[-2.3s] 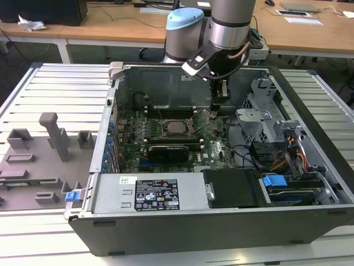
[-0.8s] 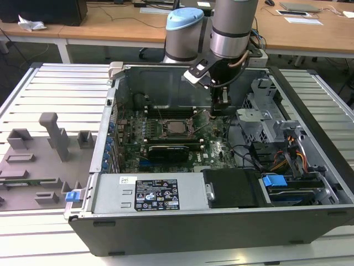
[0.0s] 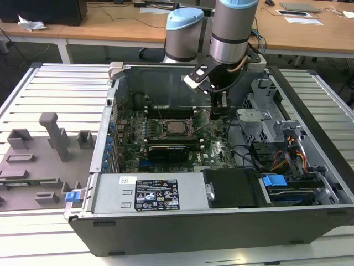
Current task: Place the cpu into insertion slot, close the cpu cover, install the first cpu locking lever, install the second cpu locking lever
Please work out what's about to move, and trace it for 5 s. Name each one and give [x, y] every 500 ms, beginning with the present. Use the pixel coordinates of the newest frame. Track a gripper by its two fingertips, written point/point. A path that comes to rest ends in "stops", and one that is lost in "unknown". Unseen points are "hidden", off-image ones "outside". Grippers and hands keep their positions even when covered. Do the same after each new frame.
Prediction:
metal CPU socket cover: [200, 121] [196, 120] [193, 120] [191, 120] [190, 120] [187, 121] [183, 123] [179, 125] stops
gripper: [215, 118]/[215, 118] [209, 118]/[209, 118] [204, 117]/[204, 117] [198, 116]/[198, 116] [198, 116]/[197, 116] [196, 116]/[196, 116] [194, 116]/[194, 116] [192, 116]/[192, 115] stops

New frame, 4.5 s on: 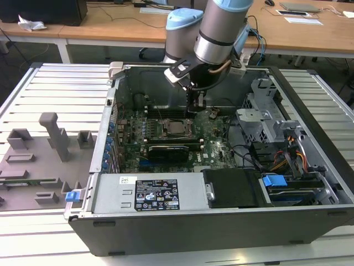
gripper: [189, 117]/[189, 116] [190, 117]/[190, 117] [186, 117]/[186, 117] [182, 118]/[182, 118] [180, 120]/[180, 119] [177, 121]/[177, 121] stops

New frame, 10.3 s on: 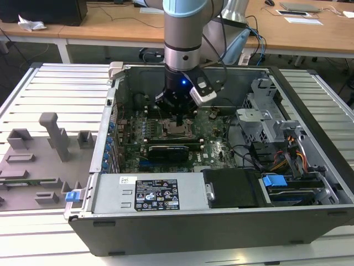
gripper: [180, 124]/[180, 124] [181, 125]/[181, 125] [177, 125]/[177, 125] [173, 126]/[173, 126] [169, 126]/[168, 126] [168, 127]/[168, 127] [168, 128]/[167, 128] [167, 129]/[167, 129] [167, 128]/[167, 128] [169, 127]/[168, 127] [175, 127]/[175, 127]

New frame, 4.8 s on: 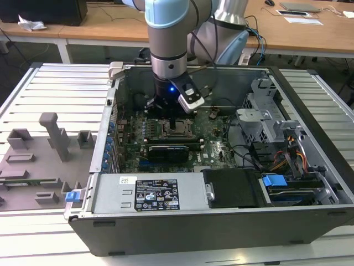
gripper: [174, 127]/[173, 127] [178, 127]/[178, 127] [179, 123]/[178, 123] [179, 120]/[179, 120] [179, 118]/[179, 118] [179, 118]/[179, 118] [179, 118]/[179, 118] [179, 118]/[179, 118] [179, 118]/[179, 118] [179, 116]/[179, 116] [176, 116]/[176, 116]

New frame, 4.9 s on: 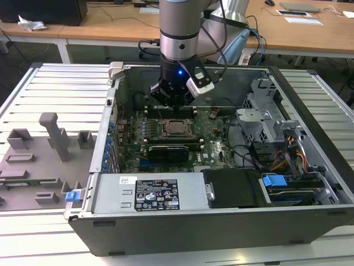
gripper: [176, 116]/[176, 116] [176, 116]/[175, 116] [171, 116]/[171, 116] [165, 116]/[165, 116] [162, 116]/[162, 116] [162, 116]/[162, 116] [158, 115]/[158, 115] [155, 111]/[155, 111] [151, 108]/[151, 108] [152, 107]/[151, 107] [156, 107]/[156, 107]

